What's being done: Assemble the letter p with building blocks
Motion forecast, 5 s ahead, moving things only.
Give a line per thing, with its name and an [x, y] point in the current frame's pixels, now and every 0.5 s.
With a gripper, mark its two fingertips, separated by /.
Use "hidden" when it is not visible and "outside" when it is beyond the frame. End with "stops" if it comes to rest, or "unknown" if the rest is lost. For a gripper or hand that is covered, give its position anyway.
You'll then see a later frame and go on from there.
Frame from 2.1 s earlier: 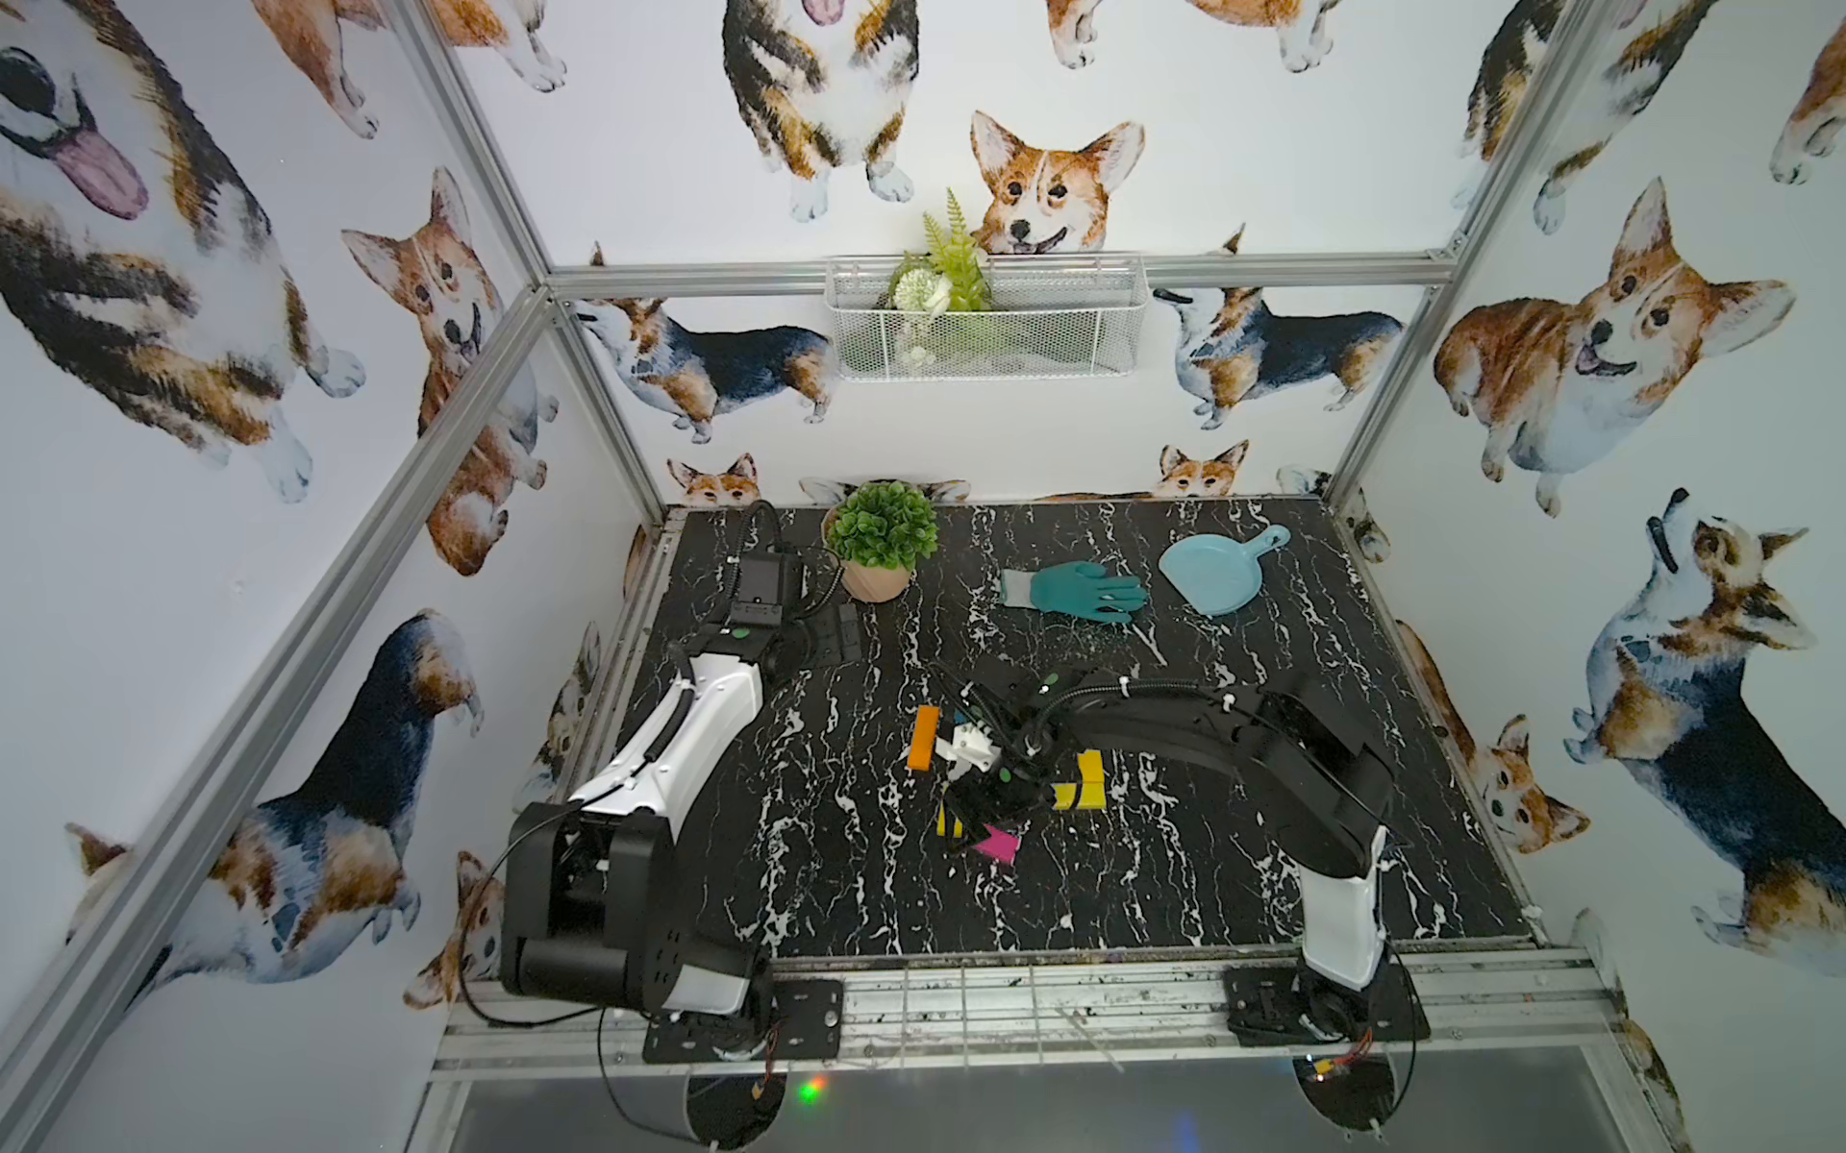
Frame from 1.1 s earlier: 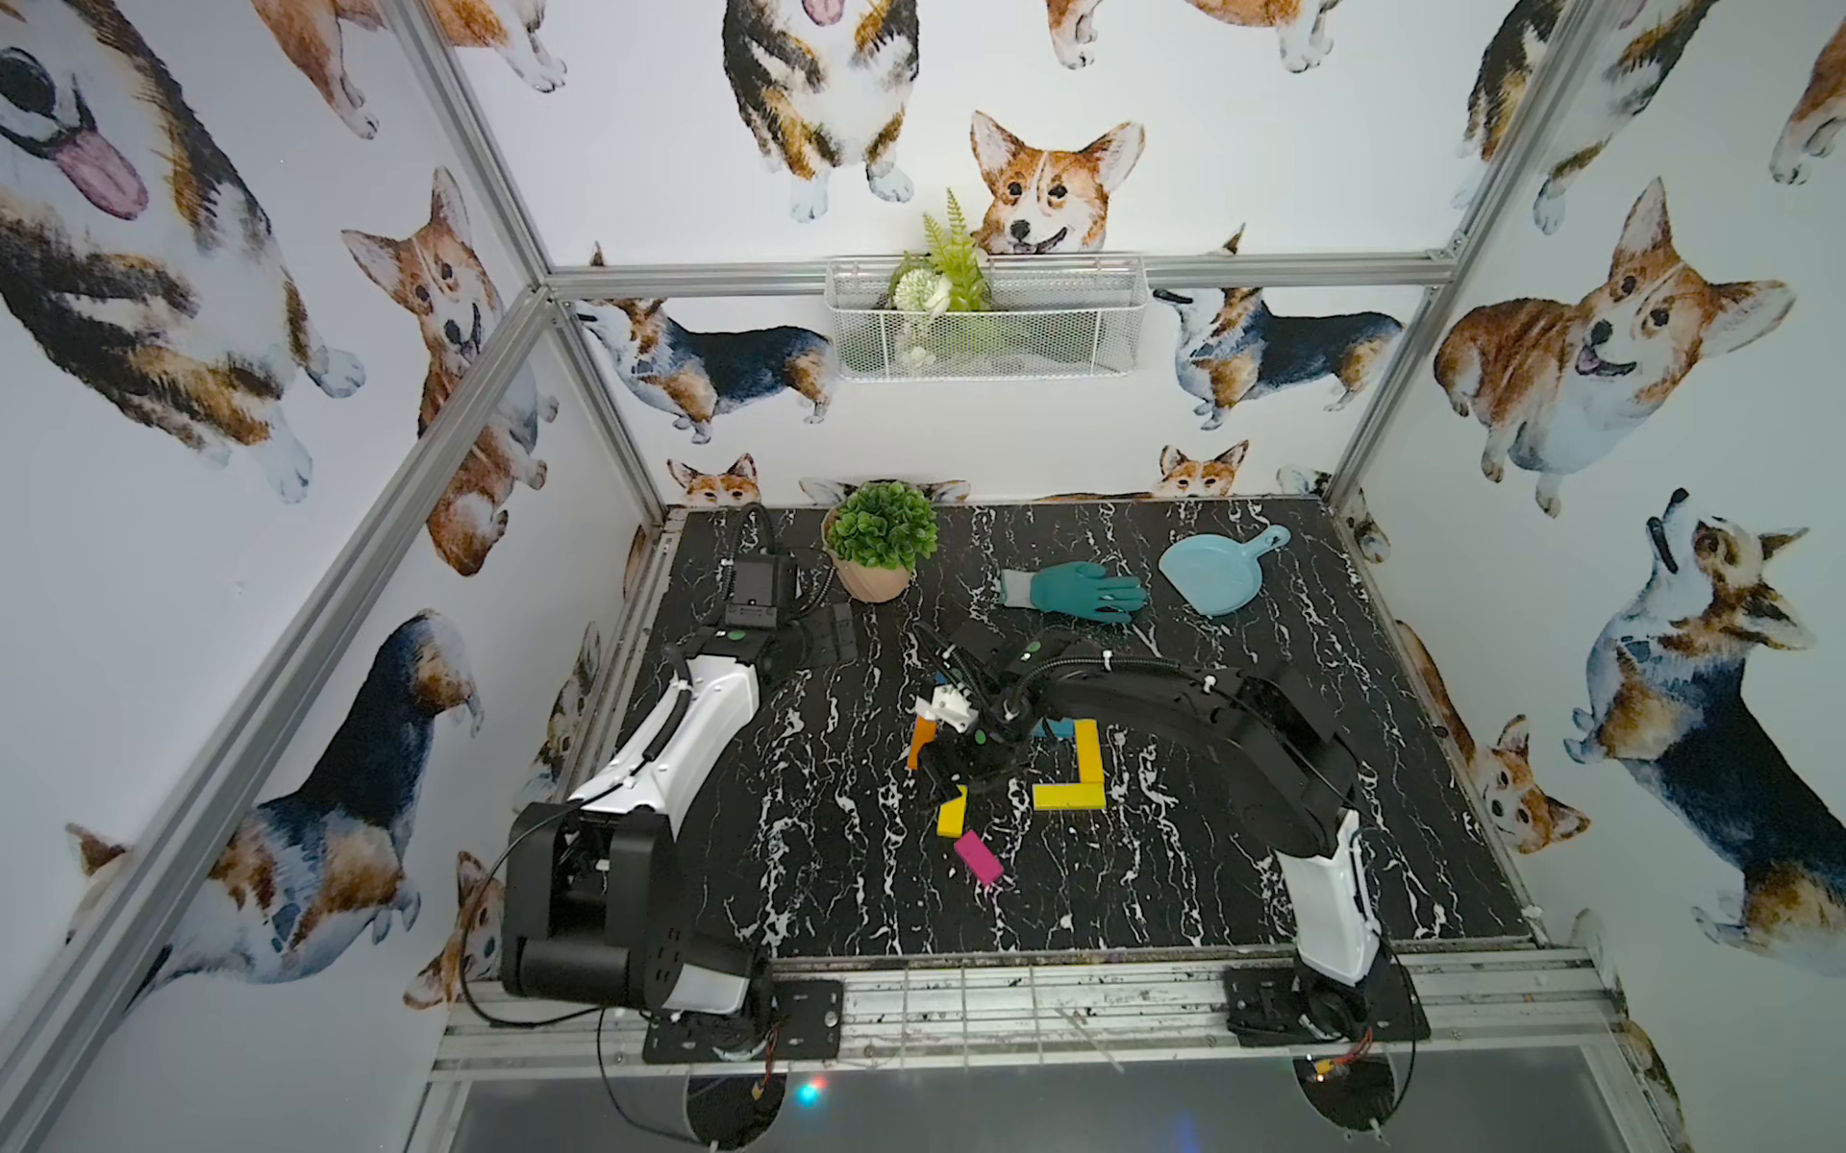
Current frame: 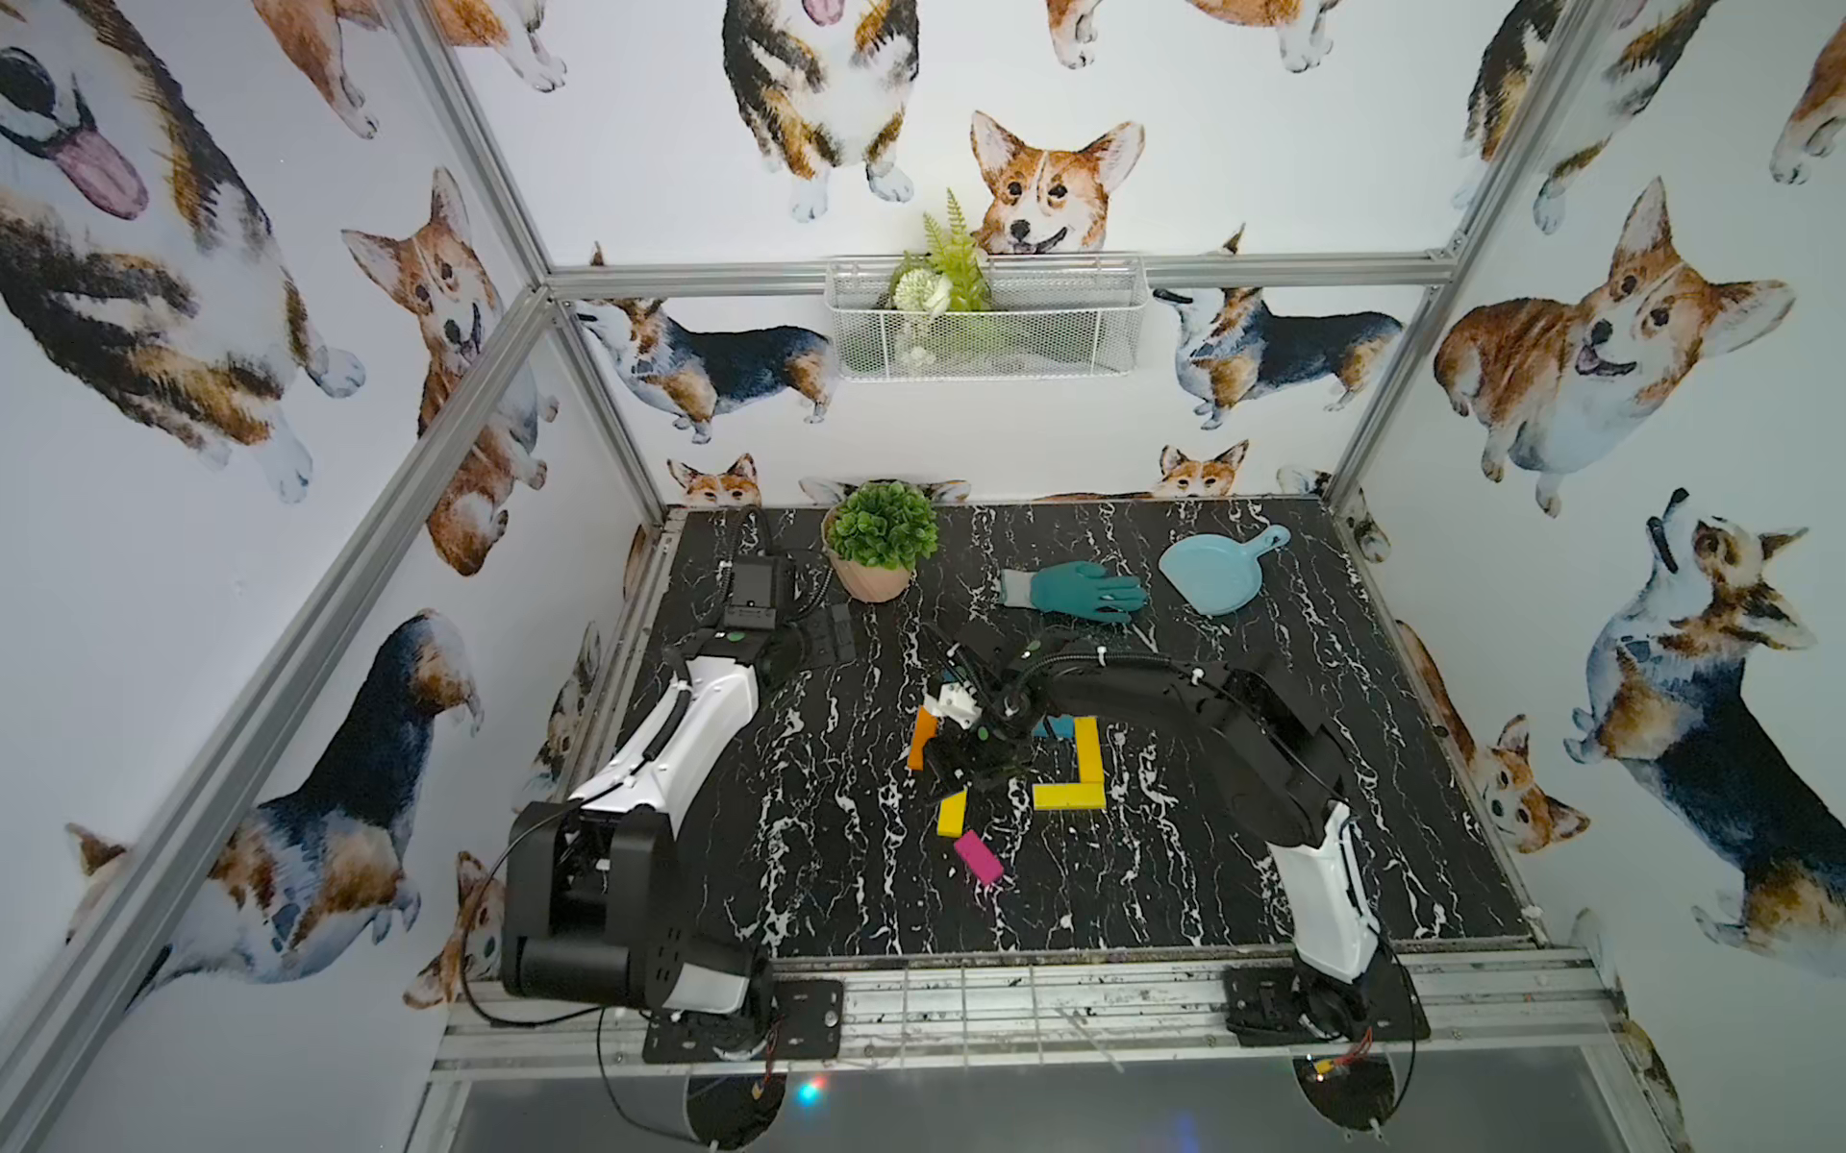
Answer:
orange block: [923, 738] [923, 738] [923, 738] [923, 738] [923, 738] [923, 738] [927, 740] [946, 755] [978, 769] [999, 773] [1009, 769]
left gripper: [848, 660]/[822, 663] [868, 664]/[842, 665] [907, 687]/[880, 684] [950, 727]/[913, 720] [947, 742]/[904, 734] [937, 744]/[909, 738] [941, 744]/[913, 740] [962, 756]/[933, 753] [994, 771]/[965, 768] [1014, 775]/[985, 773] [1023, 772]/[994, 771]
right gripper: [940, 793]/[972, 790] [958, 755]/[983, 747] [1020, 691]/[1035, 676] [1104, 632]/[1113, 612] [1117, 637]/[1126, 617] [1119, 637]/[1128, 617] [1121, 635]/[1130, 615] [1125, 632]/[1134, 612] [1133, 635]/[1142, 615] stops

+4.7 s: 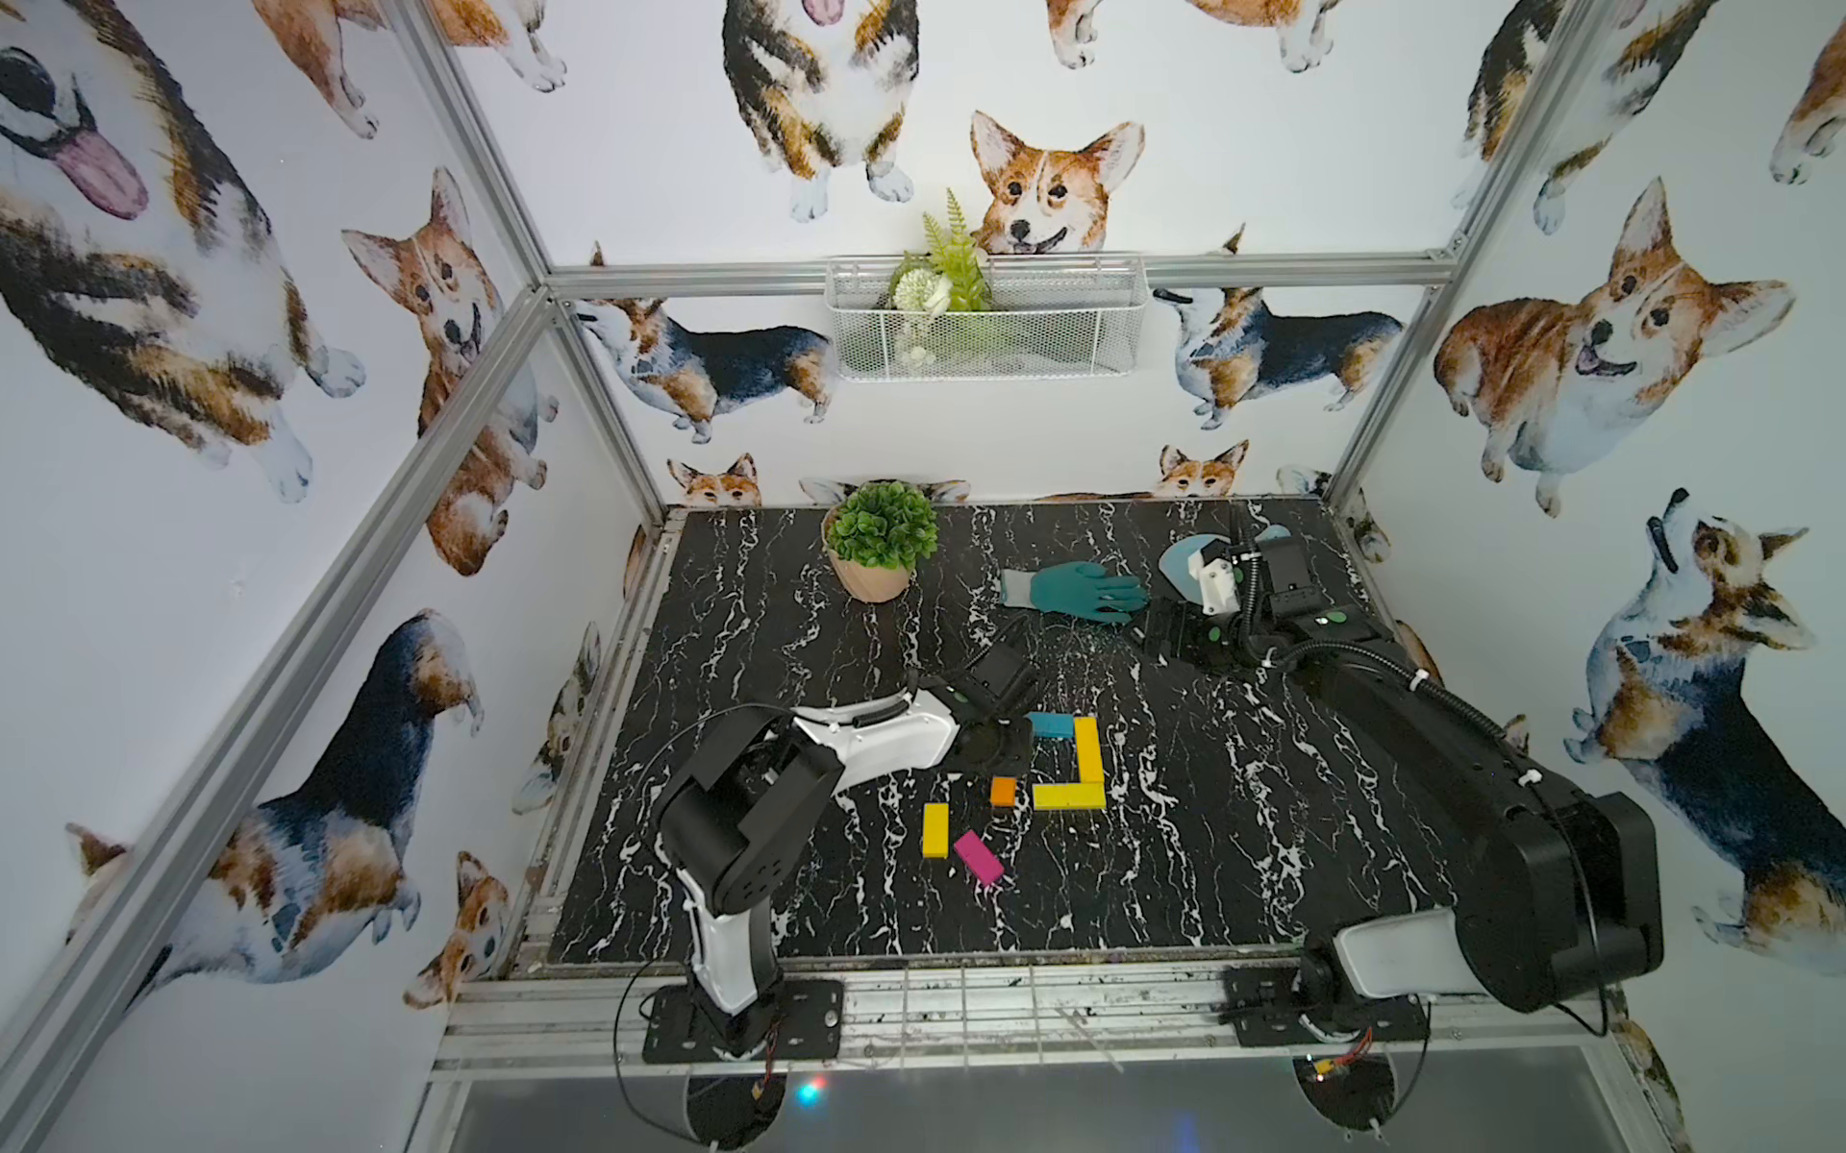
right gripper: [1139, 640]/[1148, 620] [1139, 643]/[1148, 623] [1138, 643]/[1147, 623] [1133, 646]/[1141, 626] [1128, 648]/[1137, 628] [1128, 649]/[1136, 628] [1128, 649]/[1136, 628] [1128, 649]/[1136, 628] [1125, 651]/[1134, 631] [1125, 653]/[1134, 633] [1115, 684]/[1125, 664]

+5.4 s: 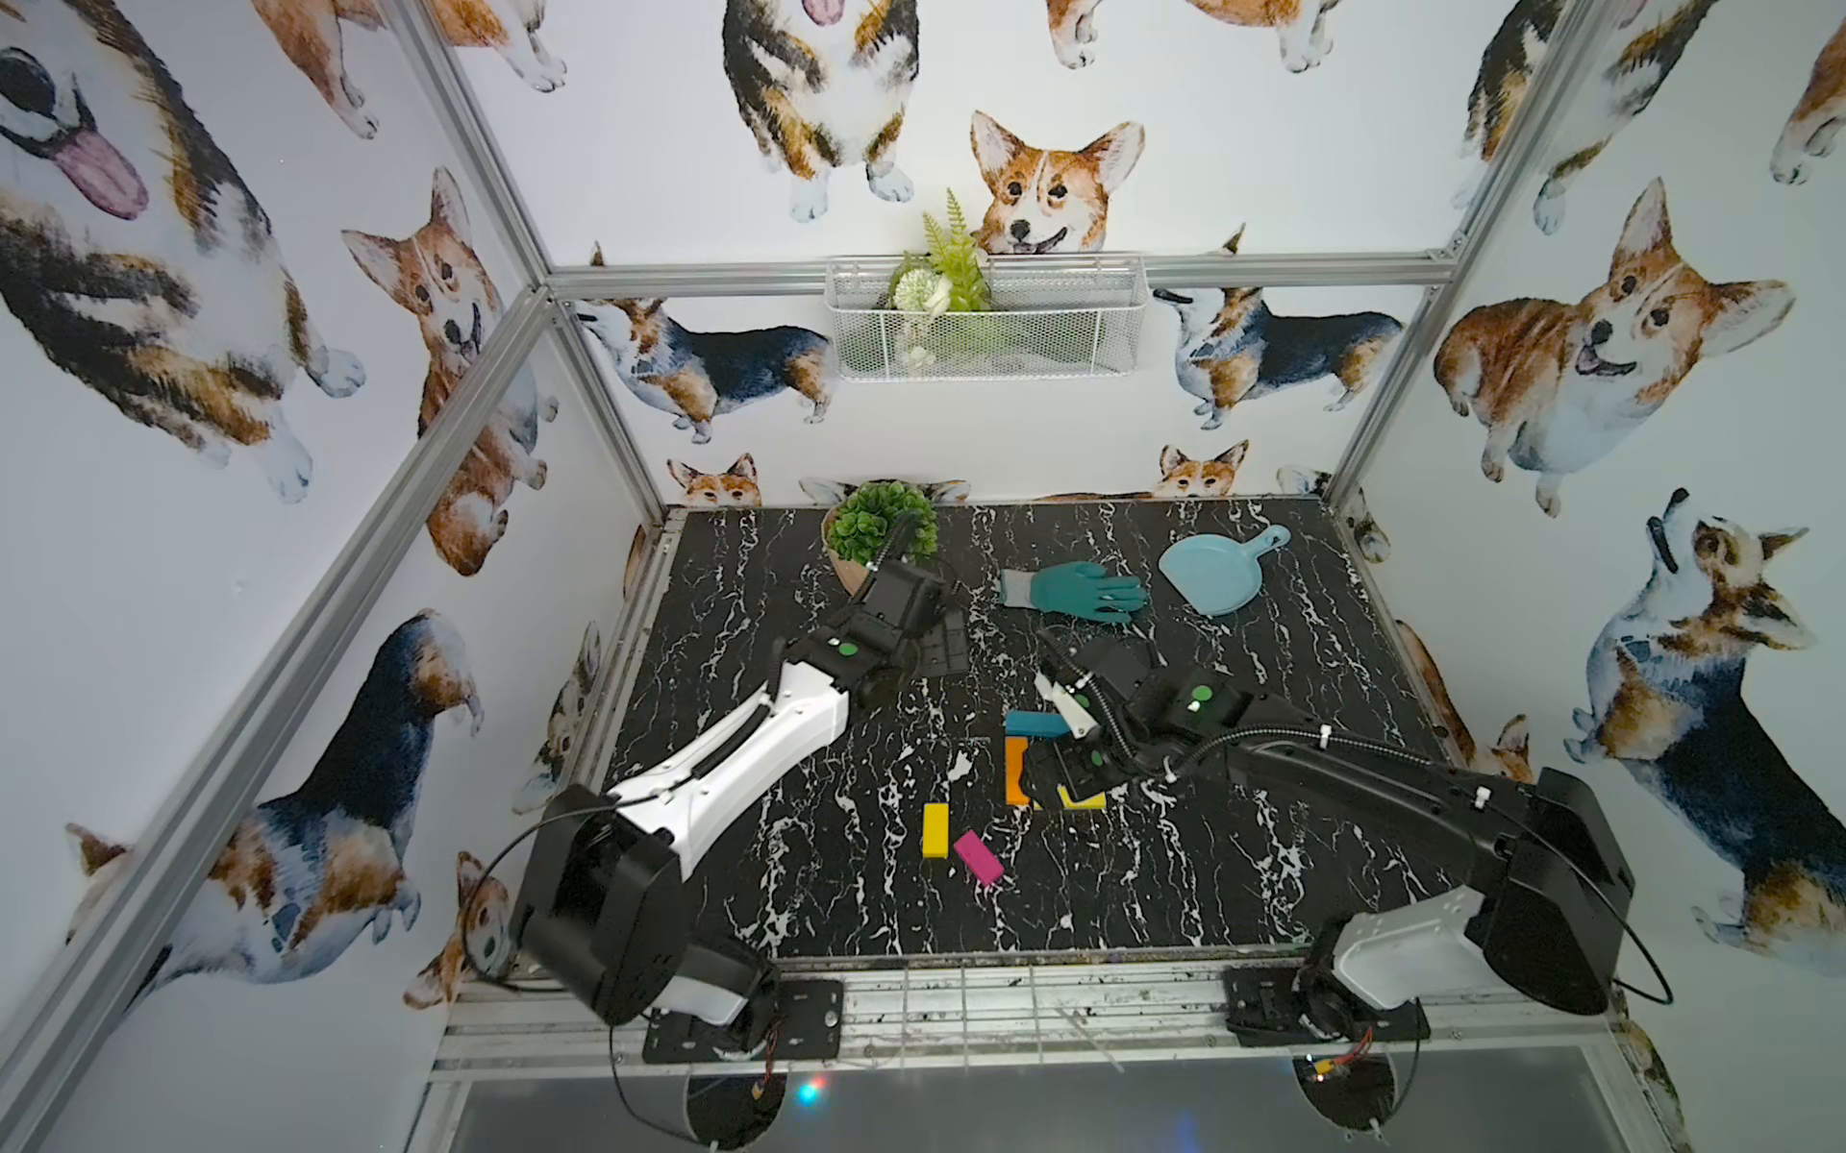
magenta block: [978, 856] [978, 856] [978, 856] [978, 856] [979, 856] [981, 856] [982, 856] [988, 853] [997, 853] [1009, 851] [1020, 842]
left gripper: [960, 672]/[929, 675] [839, 669]/[811, 683] [831, 675]/[805, 689] stops
right gripper: [1064, 801]/[1082, 781] [966, 853]/[998, 836] [963, 868]/[1001, 850] [963, 862]/[995, 845] [965, 860]/[997, 845] [966, 856]/[1000, 842] [967, 844]/[1008, 833] [971, 854]/[1005, 845] [980, 854]/[1015, 844] [993, 846]/[1028, 841] [1004, 836]/[1039, 834]

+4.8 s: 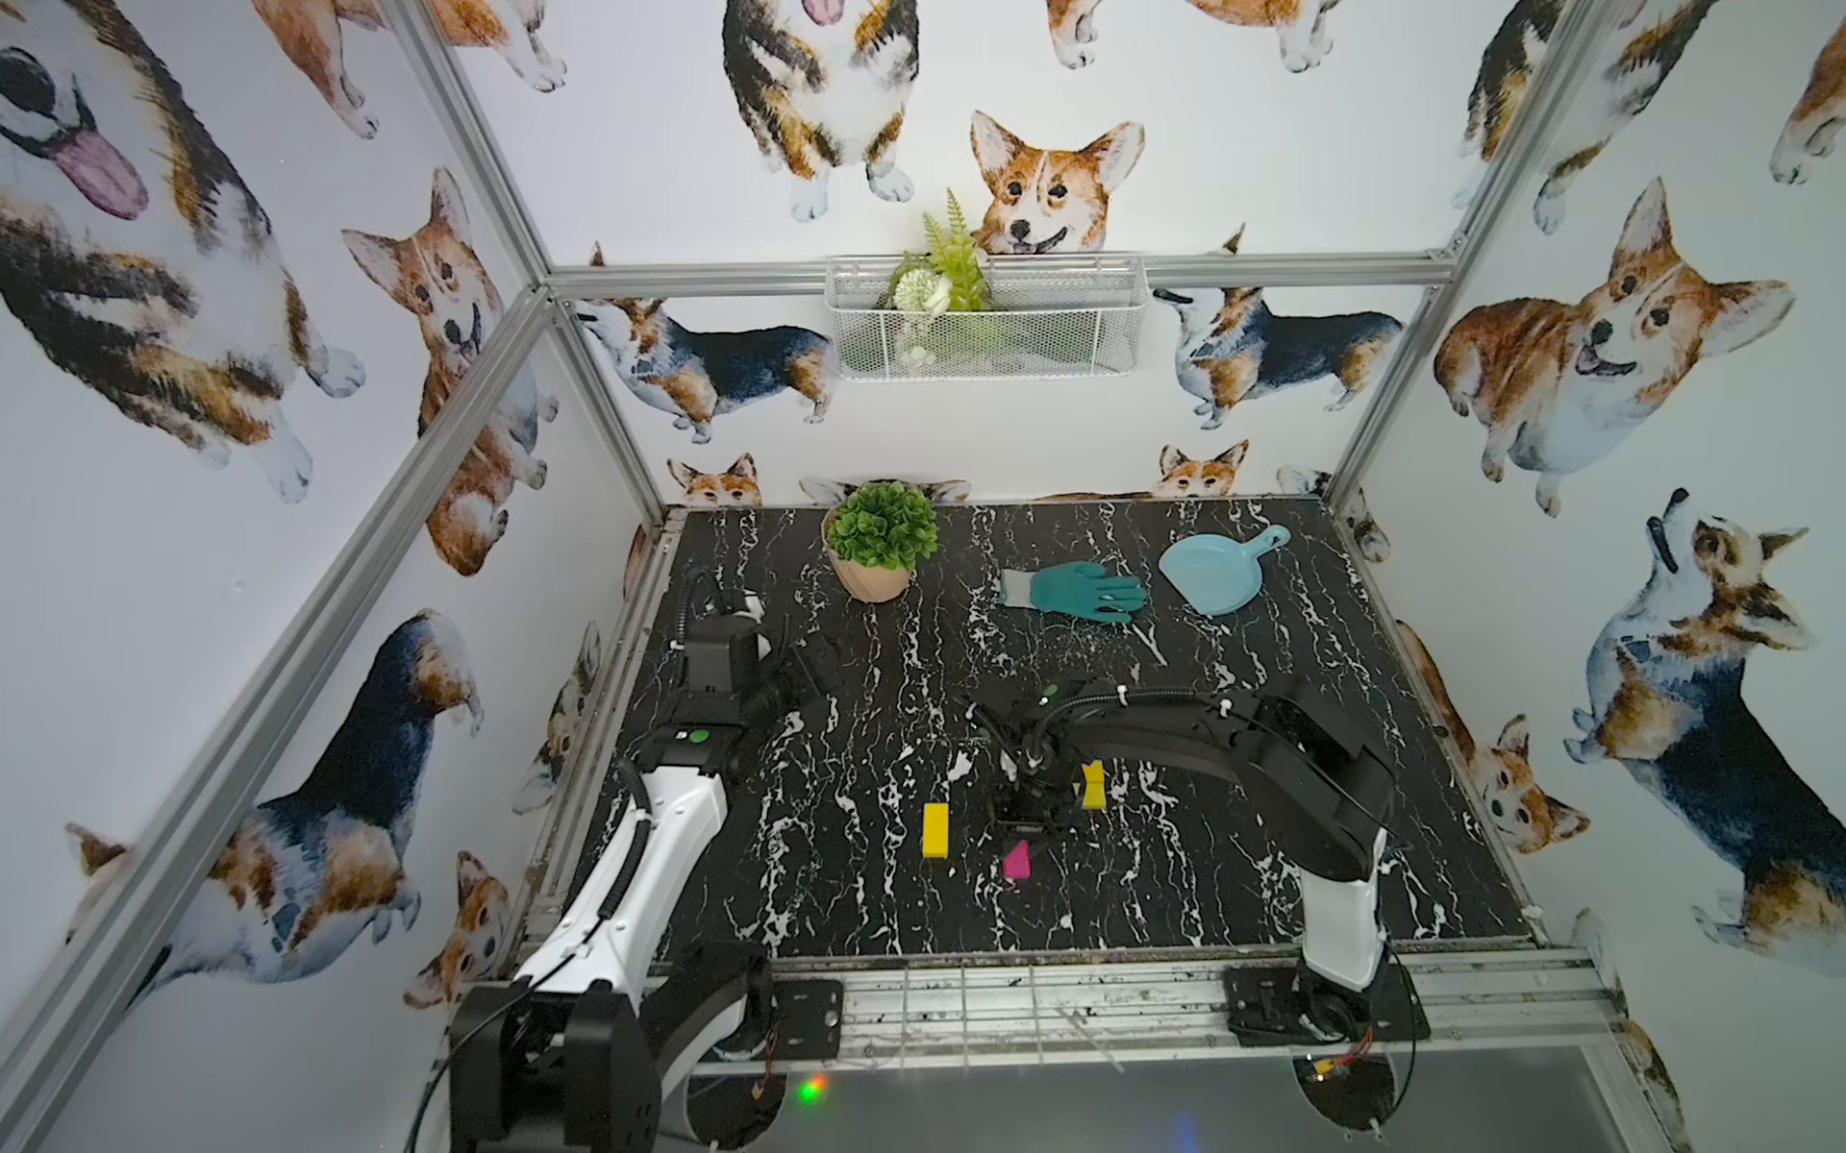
short yellow block: [934, 830] [934, 830] [934, 830] [934, 830] [934, 830] [934, 830] [940, 834] [968, 854] [996, 874] [1014, 890] [1027, 902]
right gripper: [1001, 842]/[1035, 839] [1010, 827]/[1044, 827] [1010, 827]/[1044, 827] [990, 816]/[1030, 814] [964, 809]/[1007, 807] [919, 815]/[959, 815] [923, 818]/[957, 817] [951, 842]/[985, 839] [978, 867]/[1013, 862] [997, 882]/[1032, 877] [1010, 891]/[1044, 888]

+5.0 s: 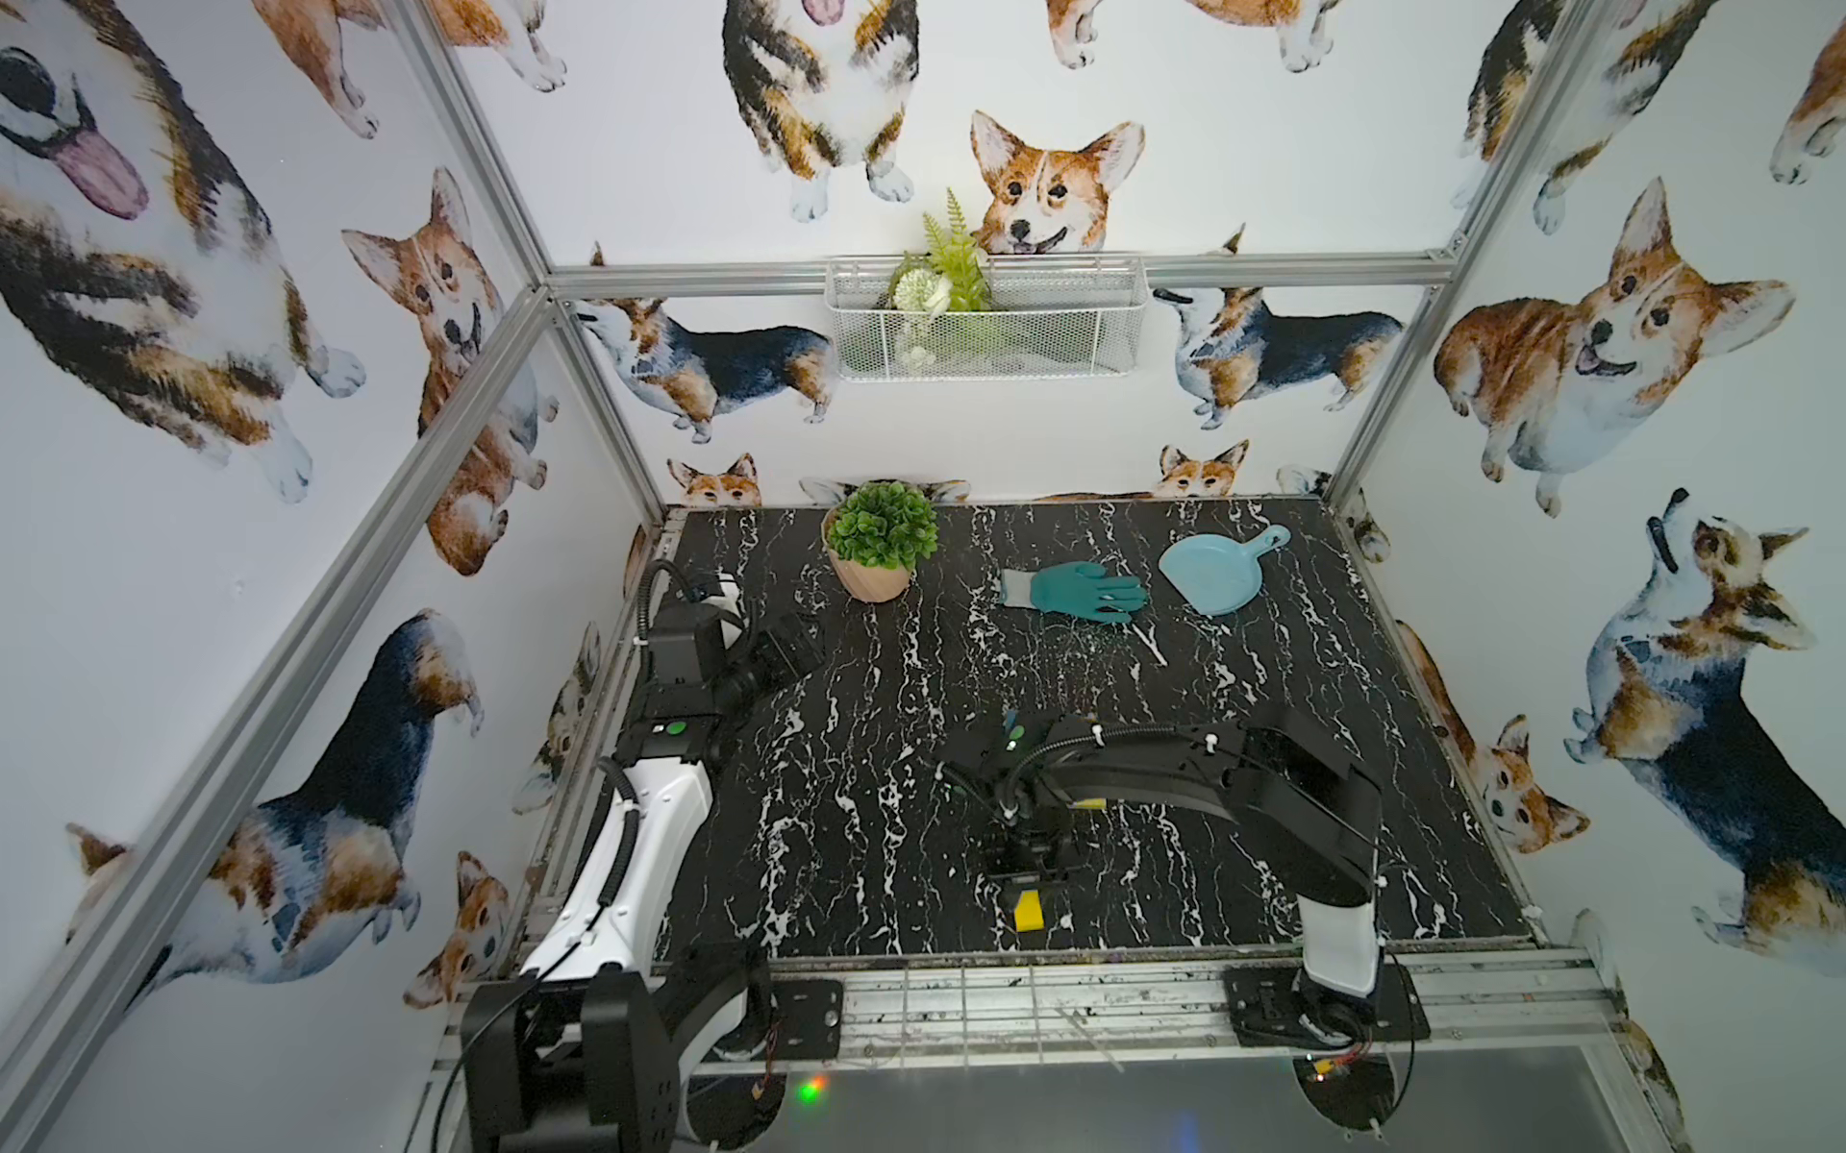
left gripper: [816, 663]/[790, 680] [816, 663]/[790, 680] [816, 663]/[790, 680] [816, 663]/[790, 680] [816, 663]/[790, 680] [856, 673]/[835, 692] [955, 700]/[947, 721] [998, 741]/[992, 755] [1004, 744]/[1001, 758] [1004, 744]/[1001, 758] [1001, 729]/[997, 744]
right gripper: [1010, 891]/[1044, 888] [1012, 882]/[1046, 882] [1010, 876]/[1044, 876] [1004, 871]/[1053, 871] [1001, 798]/[1044, 798] [1075, 752]/[1087, 733] [1058, 766]/[1071, 737] [1044, 773]/[1061, 744] [1041, 773]/[1058, 744] [1038, 771]/[1056, 743] [1049, 751]/[1064, 727]

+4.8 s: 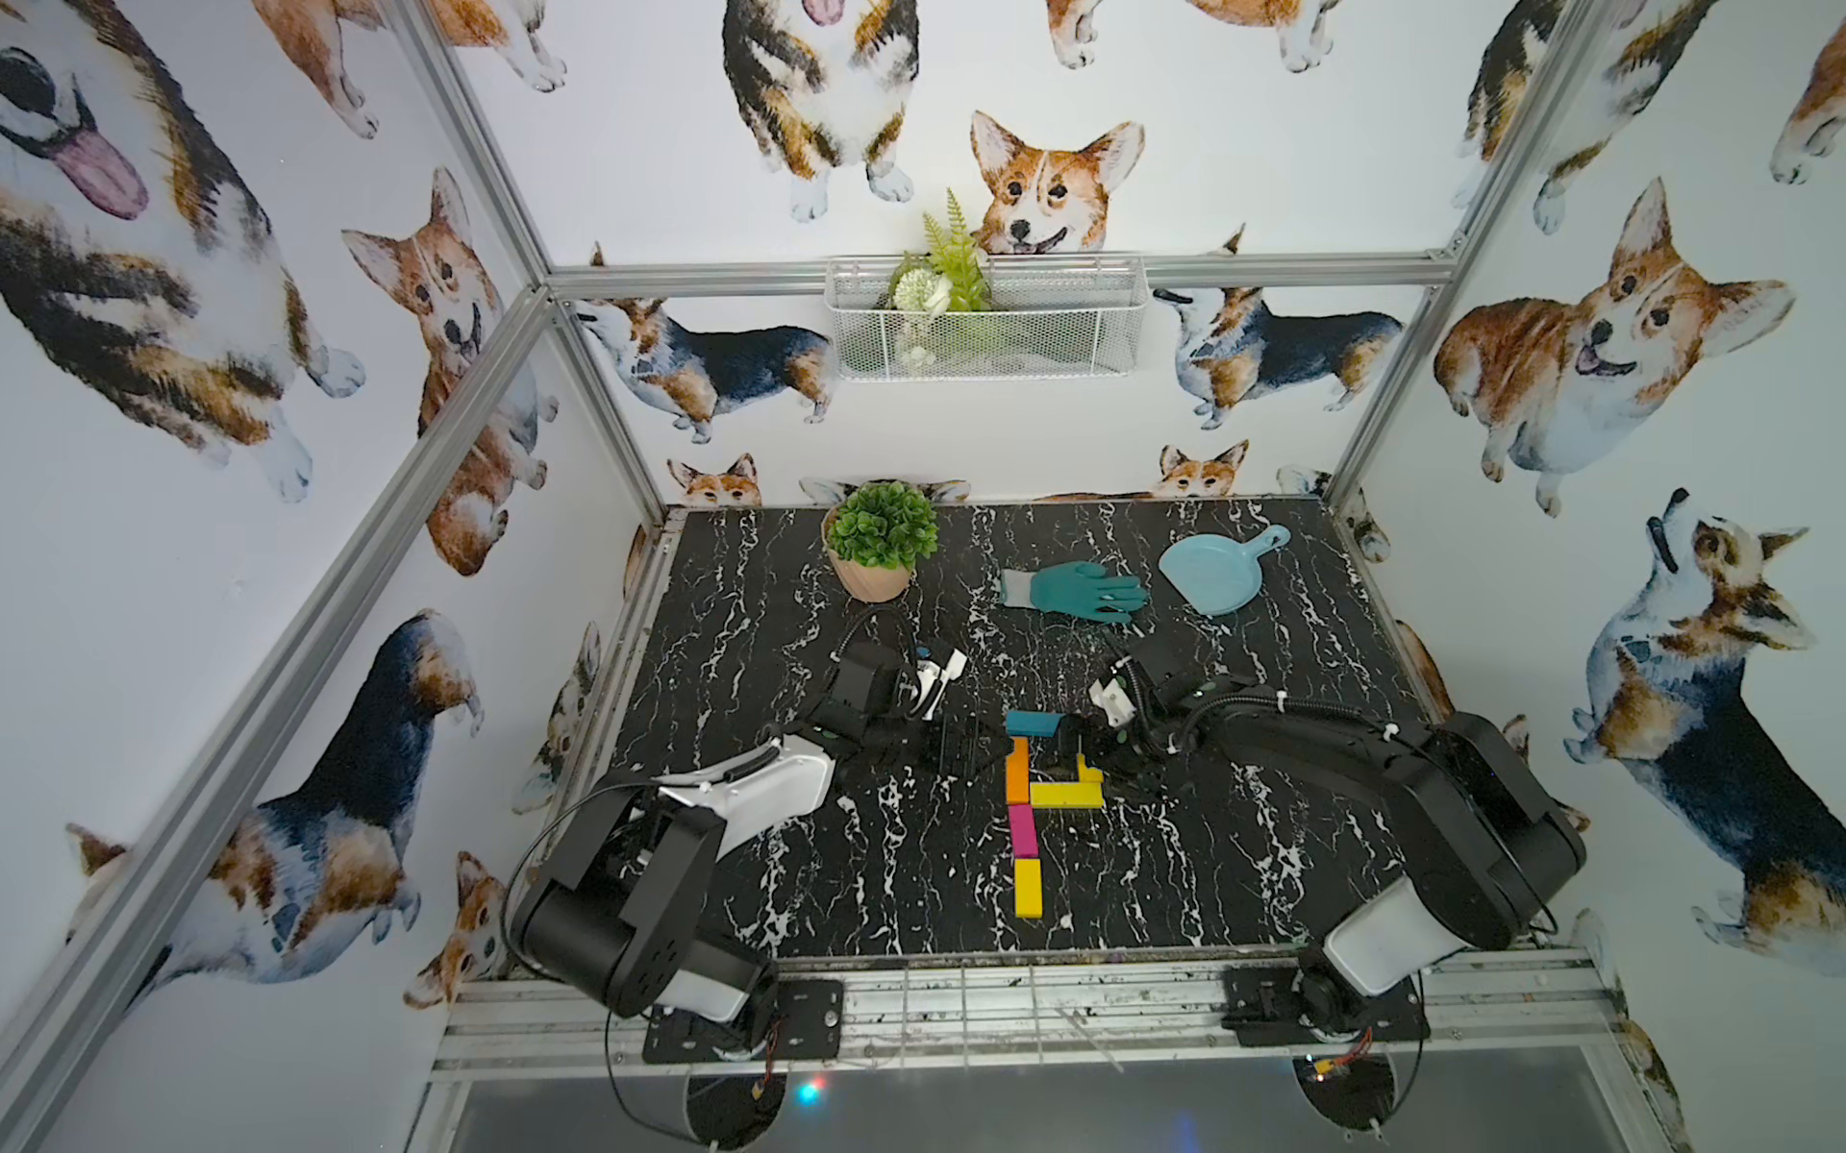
left gripper: [1004, 744]/[1001, 758] [998, 706]/[992, 724] [855, 688]/[867, 706] [805, 668]/[838, 679] [793, 664]/[829, 672] [777, 669]/[821, 682] stops
right gripper: [1038, 770]/[1056, 741] [1064, 724]/[1076, 706] [1164, 683]/[1175, 663] [1218, 700]/[1245, 680] stops

